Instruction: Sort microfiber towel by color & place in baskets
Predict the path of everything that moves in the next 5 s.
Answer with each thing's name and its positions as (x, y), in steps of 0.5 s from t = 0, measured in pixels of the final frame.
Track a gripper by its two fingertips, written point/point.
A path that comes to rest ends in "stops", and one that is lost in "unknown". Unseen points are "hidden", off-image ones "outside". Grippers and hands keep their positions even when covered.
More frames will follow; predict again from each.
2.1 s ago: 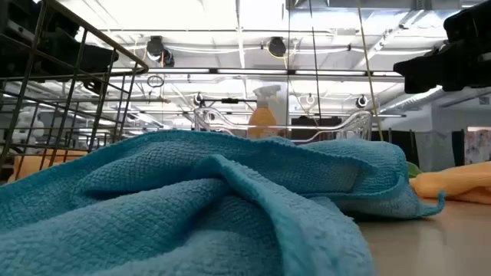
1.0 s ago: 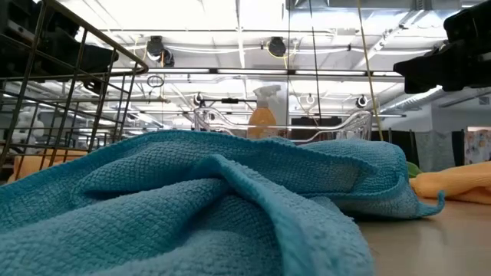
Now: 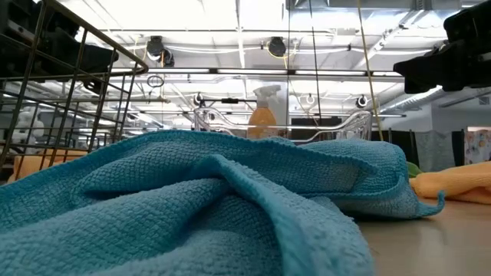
robot's left gripper: (116, 58)/(116, 57) (116, 58)/(116, 57) (116, 58)/(116, 57) (116, 58)/(116, 57) (116, 58)/(116, 57) (116, 58)/(116, 57) (116, 58)/(116, 57) (117, 52)/(117, 52) (120, 51)/(120, 51) (118, 21)/(118, 20) outside
robot's right gripper: (395, 67)/(395, 67) (395, 67)/(395, 67) (395, 67)/(395, 67) (393, 68)/(393, 68) (393, 68)/(393, 68) (393, 59)/(393, 59) outside outside outside outside (344, 24)/(344, 24)

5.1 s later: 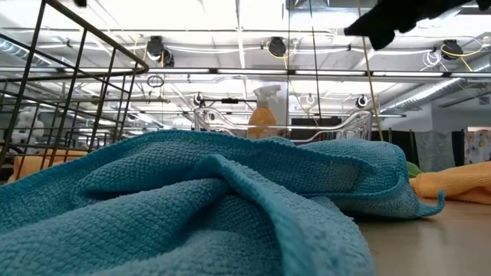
green microfiber towel: (393, 172) (393, 172) (393, 172) (393, 172) (393, 172) (393, 172) (393, 172) (393, 172) (389, 164) (365, 124) (341, 83)
robot's left gripper: outside outside outside outside (174, 18)/(174, 17) (180, 33)/(179, 33) (188, 41)/(187, 40) (192, 47)/(192, 47) (192, 47)/(192, 47) (192, 47)/(192, 47) (203, 36)/(203, 36)
robot's right gripper: (344, 31)/(344, 31) (344, 50)/(344, 50) (350, 26)/(350, 26) (365, 26)/(365, 26) (366, 77)/(366, 78) (359, 110)/(361, 108) (368, 145)/(371, 140) (371, 158)/(375, 153) (382, 184)/(385, 179) (383, 171)/(384, 171) (361, 114)/(361, 114)

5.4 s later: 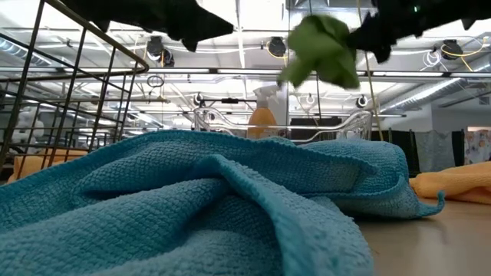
green microfiber towel: (322, 51) (287, 25) (269, 52) (257, 37) (252, 33) (255, 38) (255, 41) (252, 43) stops
robot's left gripper: (232, 30)/(232, 30) (244, 6)/outside outside (241, 20)/(257, 17) (249, 28)/(260, 26) (258, 21)/(258, 21) (253, 16)/(253, 16) (251, 21)/(250, 20) (247, 17)/(247, 16) (245, 11)/(244, 10) (248, 16)/(244, 11)
robot's right gripper: (333, 43)/(333, 44) (302, 14)/(302, 15) (285, 46)/(285, 46) (275, 26)/(275, 27) (270, 14)/(270, 15) (270, 20)/(270, 25) (299, 26)/(295, 43) outside (241, 1)/outside (245, 15)/(250, 7) (247, 17)/(248, 16)

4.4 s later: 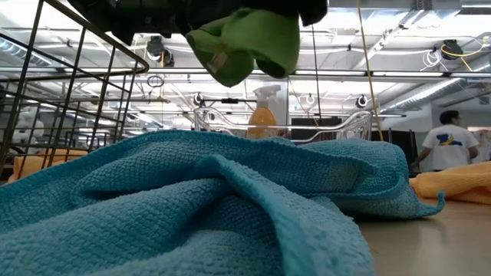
green microfiber towel: (245, 43) (245, 46) (262, 35) (263, 28) (259, 23) (256, 18) (260, 14) (264, 17) (262, 23) (253, 16) (247, 22)
robot's left gripper: (245, 12)/(244, 10) (246, 12)/(244, 9) (242, 15)/outside (226, 4)/outside outside (260, 6)/outside outside outside (278, 6)/(278, 4) outside (262, 8)/(262, 7)
robot's right gripper: (244, 3)/outside (246, 14)/(247, 12) (264, 5)/(264, 4) outside outside outside outside outside (275, 1)/(280, 7) outside/(302, 1) outside

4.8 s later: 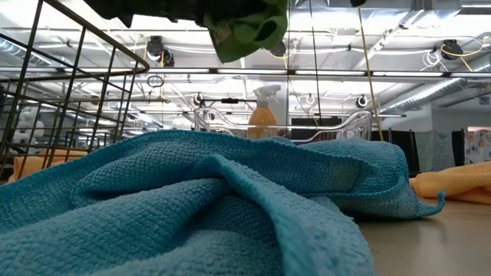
green microfiber towel: (247, 21) (247, 23) (246, 24) (245, 25) (249, 28) (253, 30) (257, 31) (259, 28) (261, 24) (261, 23) (264, 34)
robot's left gripper: (263, 7)/(262, 6) (262, 8)/(262, 7) (262, 4)/(262, 2) (261, 17)/outside (232, 23)/(222, 2) (205, 41)/(200, 31) (224, 12)/outside outside outside outside (267, 6)/outside
robot's right gripper: outside outside outside outside (275, 6)/(275, 7) (277, 3)/(277, 4) outside outside outside stops

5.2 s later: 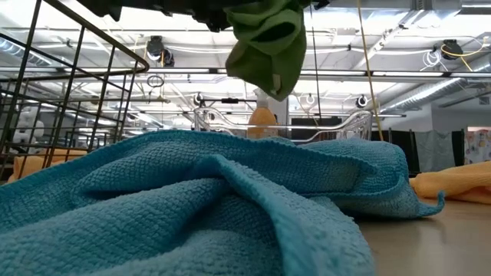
green microfiber towel: (267, 41) (271, 39) (264, 43) (245, 45) (250, 83) (250, 110) (243, 114) (248, 108) (248, 118) (248, 128) (252, 133)
robot's left gripper: (266, 8)/outside (267, 1)/outside (265, 11)/(265, 11) (239, 5)/(239, 4) (253, 71)/(254, 70) (251, 99)/(256, 95) (245, 100)/(248, 97) (244, 97)/(246, 94) (227, 85)/(228, 80) (242, 81)/(245, 77) (239, 108)/(241, 107)
robot's right gripper: outside outside (291, 20)/(290, 32) (331, 28)/(325, 41) (324, 33)/(321, 43) (323, 32)/(320, 42) (322, 44)/(320, 52) (264, 76)/(268, 77) (263, 119)/(263, 119) (258, 123)/(260, 123) (267, 91)/(270, 96)

